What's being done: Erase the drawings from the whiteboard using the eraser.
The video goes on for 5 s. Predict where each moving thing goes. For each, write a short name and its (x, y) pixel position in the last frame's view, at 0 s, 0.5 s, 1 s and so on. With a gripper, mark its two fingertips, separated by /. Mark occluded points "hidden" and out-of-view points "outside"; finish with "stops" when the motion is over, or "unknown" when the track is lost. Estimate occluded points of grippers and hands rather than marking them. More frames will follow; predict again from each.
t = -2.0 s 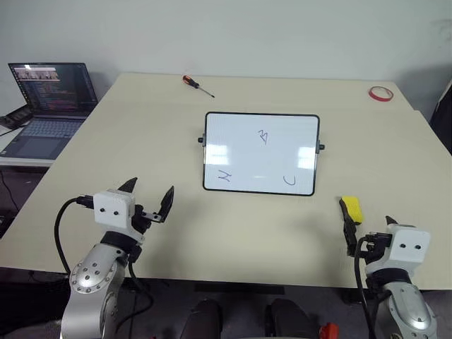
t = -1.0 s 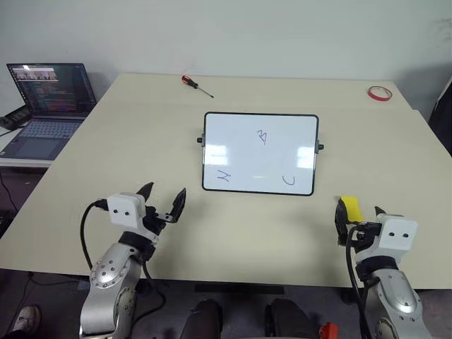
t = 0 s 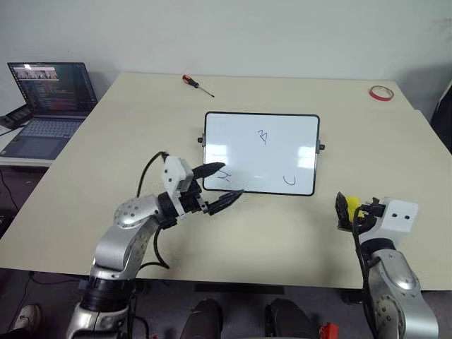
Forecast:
yellow eraser: (351, 210) (351, 210) (351, 210) (351, 210) (352, 206) (355, 195) (354, 173) (310, 136) (276, 134) (256, 132) (257, 134)
left gripper: (225, 164)/(244, 190) (264, 183)/(270, 214) (276, 183)/(279, 216) (279, 181)/(281, 215) (279, 174)/(283, 207) (277, 156)/(288, 188) (263, 136)/(280, 165) (225, 142)/(248, 163) (223, 146)/(246, 166) (221, 150)/(245, 170) (222, 150)/(246, 170)
right gripper: (339, 192)/(374, 197) (333, 192)/(369, 197) (333, 193)/(368, 198) (333, 196)/(367, 199) (335, 193)/(367, 196) (341, 185)/(367, 188) (341, 165)/(362, 166) (297, 129)/(318, 127) (264, 130)/(282, 125) (245, 131)/(261, 124) (246, 133)/(262, 125)

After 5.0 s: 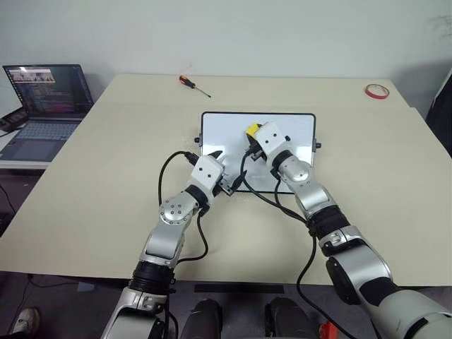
yellow eraser: (257, 134) (266, 138) (278, 148) (272, 121) (265, 124) (275, 137) (289, 155) (308, 169) (324, 188) (314, 188) (287, 182)
left gripper: (222, 150)/(246, 170) (224, 150)/(248, 169) (225, 152)/(249, 171) (228, 153)/(252, 173) (230, 154)/(254, 174) (232, 154)/(256, 174) (234, 155)/(258, 174) (233, 175)/(255, 199) (230, 194)/(250, 220) (225, 187)/(246, 213) (227, 178)/(249, 203)
right gripper: (246, 133)/(262, 125) (256, 138)/(271, 130) (267, 148)/(282, 139) (260, 121)/(276, 112) (255, 124)/(271, 115) (265, 137)/(280, 128) (278, 155)/(293, 145) (294, 166)/(310, 158) (307, 183)/(323, 175) (297, 184)/(313, 174) (274, 179)/(286, 169)

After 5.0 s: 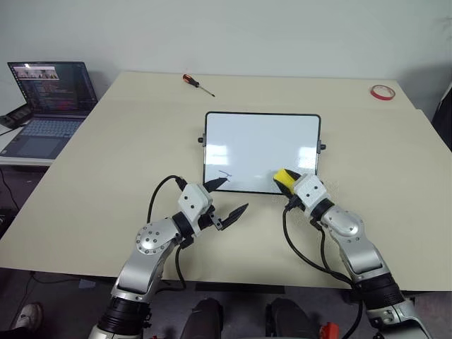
yellow eraser: (287, 182) (292, 181) (306, 186) (301, 177) (294, 173) (321, 196) (314, 185) (311, 199) (276, 187) (241, 175) (222, 167)
left gripper: (227, 178)/(249, 203) (228, 177)/(249, 201) (231, 177)/(252, 201) (232, 179)/(254, 203) (232, 179)/(254, 203) (234, 179)/(256, 204) (222, 184)/(245, 206) (187, 193)/(216, 206) (185, 193)/(213, 204) (182, 192)/(211, 202) (182, 191)/(212, 200)
right gripper: (274, 179)/(286, 169) (282, 182)/(292, 171) (296, 189)/(306, 177) (290, 178)/(299, 167) (285, 175)/(294, 164) (312, 198)/(321, 186) (299, 182)/(313, 172) (295, 194)/(309, 185) (263, 185)/(275, 175) (230, 175)/(240, 164) (212, 169)/(221, 158)

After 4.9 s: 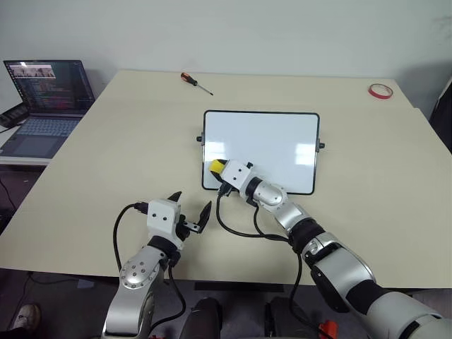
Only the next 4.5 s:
yellow eraser: (220, 169) (229, 159) (226, 175) (232, 168) (232, 175) (266, 155) (331, 173) (366, 193) (358, 197) (356, 199)
left gripper: (182, 191)/(211, 201) (184, 189)/(214, 199) (185, 186)/(215, 197) (186, 185)/(215, 196) (189, 185)/(218, 196) (203, 184)/(229, 198) (242, 178)/(257, 205) (278, 184)/(282, 219) (284, 187)/(286, 223) (282, 187)/(284, 221)
right gripper: (210, 171)/(220, 160) (220, 161)/(228, 150) (217, 178)/(225, 166) (222, 169)/(231, 158) (222, 177)/(231, 166) (254, 155)/(266, 145) (319, 172)/(337, 166) (354, 190)/(376, 188) (346, 192)/(368, 193) (338, 190)/(372, 192)

